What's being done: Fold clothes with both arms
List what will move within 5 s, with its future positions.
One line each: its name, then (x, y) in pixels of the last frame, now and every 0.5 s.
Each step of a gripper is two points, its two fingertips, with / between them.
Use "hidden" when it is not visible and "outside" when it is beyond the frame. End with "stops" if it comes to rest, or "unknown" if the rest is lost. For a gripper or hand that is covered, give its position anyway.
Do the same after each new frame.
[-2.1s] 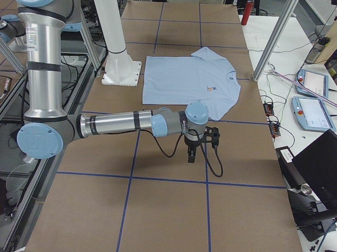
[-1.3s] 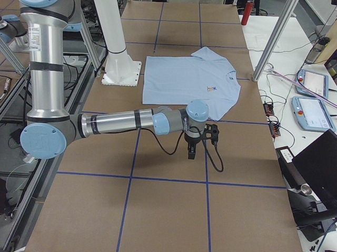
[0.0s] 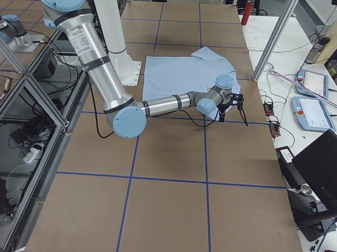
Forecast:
robot's left gripper: outside outside outside outside outside outside outside/(196, 3) (206, 17)/(206, 21) (206, 35)/(209, 39) (202, 44)/(205, 48) (203, 47)/(205, 50)
robot's right gripper: (222, 109)/(221, 121) (221, 111)/(220, 122) (218, 115)/(217, 121) (218, 118)/(218, 118) (219, 105)/(219, 105) (216, 87)/(216, 87) (214, 76)/(212, 82) (209, 67)/(207, 77) (206, 70)/(204, 81) stops

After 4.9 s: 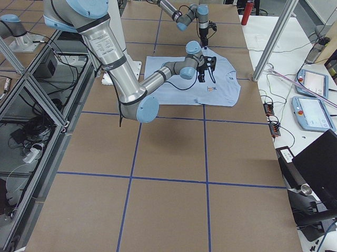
robot's left gripper: (203, 46)/(205, 50) (204, 49)/(204, 49) (206, 49)/(206, 49) (206, 54)/(206, 54) (210, 59)/(210, 59) (210, 60)/(210, 61) (200, 53)/(202, 55) (189, 42)/(192, 44) (186, 42)/(189, 44) (184, 44)/(187, 45) (184, 44)/(187, 46)
robot's right gripper: (206, 70)/(204, 82) (206, 71)/(204, 82) (205, 71)/(203, 82) (205, 72)/(203, 83) (205, 73)/(203, 84) (204, 73)/(202, 84) (203, 74)/(200, 85) (178, 81)/(172, 91) (156, 91)/(150, 100) (149, 96)/(143, 104) (147, 100)/(142, 105)

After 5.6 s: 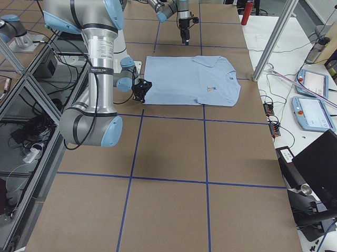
light blue T-shirt: (191, 81) (191, 81) (190, 80) (190, 80) (189, 80) (189, 80) (188, 79) (188, 79) (191, 79) (198, 80) (204, 80)
robot's left gripper: (184, 44)/(187, 46) (177, 49)/(180, 51) (156, 54)/(158, 58) (148, 52)/(151, 57) (146, 53)/(149, 58) (147, 54)/(149, 58) (147, 56)/(148, 57) (147, 54)/(147, 54) (147, 46)/(147, 46) (174, 45)/(175, 45) (201, 44)/(201, 44)
robot's right gripper: (145, 101)/(143, 103) (144, 98)/(144, 98) (142, 95)/(142, 95) (139, 94)/(139, 94) (139, 95)/(139, 95) (139, 95)/(139, 96) (139, 95)/(139, 95) (139, 94)/(139, 94) (143, 85)/(143, 86) (170, 80)/(170, 81) (206, 88)/(206, 88)

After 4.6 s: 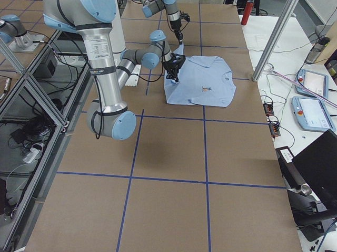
light blue T-shirt: (199, 80) (205, 80) (209, 79) stops
robot's left gripper: (181, 45)/(181, 45) (205, 44)/(205, 44) (217, 44)/(217, 44) (220, 47)/(220, 47) (221, 49)/(221, 49) (221, 48)/(222, 49) (219, 44)/(220, 45) stops
robot's right gripper: (177, 81)/(177, 81) (212, 89)/(212, 89) (226, 93)/(226, 93) (228, 97)/(228, 98) (229, 99)/(229, 99) (228, 98)/(227, 100) (213, 96)/(213, 99) (198, 93)/(195, 98) (194, 95)/(191, 100) (194, 96)/(191, 101) (194, 98)/(192, 102)

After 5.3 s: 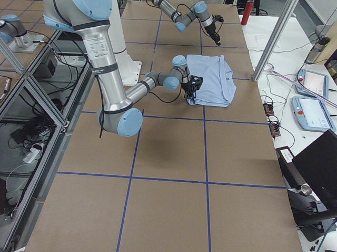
light blue T-shirt: (210, 81) (209, 82) (201, 84) (181, 90) (162, 95) (160, 95) (159, 95) (159, 95) (159, 95) (163, 92) (171, 88)
robot's left gripper: (217, 45)/(219, 46) (217, 45)/(219, 46) (217, 45)/(219, 46) (217, 44)/(219, 45) (211, 45)/(213, 46) (191, 48)/(193, 48) (172, 59)/(175, 60) (170, 65)/(172, 67) (170, 66)/(172, 68) (174, 65)/(174, 65) (195, 56)/(195, 56)
robot's right gripper: (193, 99)/(192, 100) (191, 98)/(191, 98) (183, 100)/(183, 100) (157, 98)/(157, 98) (121, 91)/(121, 91) (126, 86)/(122, 92) (156, 81)/(149, 91) (167, 83)/(160, 93) stops

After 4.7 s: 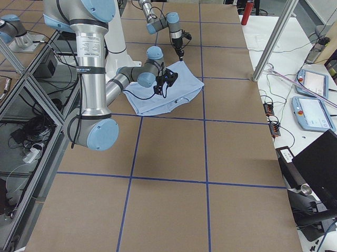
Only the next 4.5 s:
light blue T-shirt: (164, 90) (177, 86) (190, 81) (196, 79) stops
robot's left gripper: (181, 61)/(181, 61) (209, 56)/(209, 56) (226, 58)/(226, 58) (215, 52)/(218, 53) (211, 49)/(213, 49) stops
robot's right gripper: (168, 84)/(161, 94) (170, 80)/(163, 90) (172, 76)/(166, 86) (173, 78)/(168, 88) (170, 80)/(168, 88) (169, 81)/(169, 88) (167, 83)/(169, 90) (167, 83)/(168, 90) (166, 83)/(168, 90) (166, 91)/(169, 99)

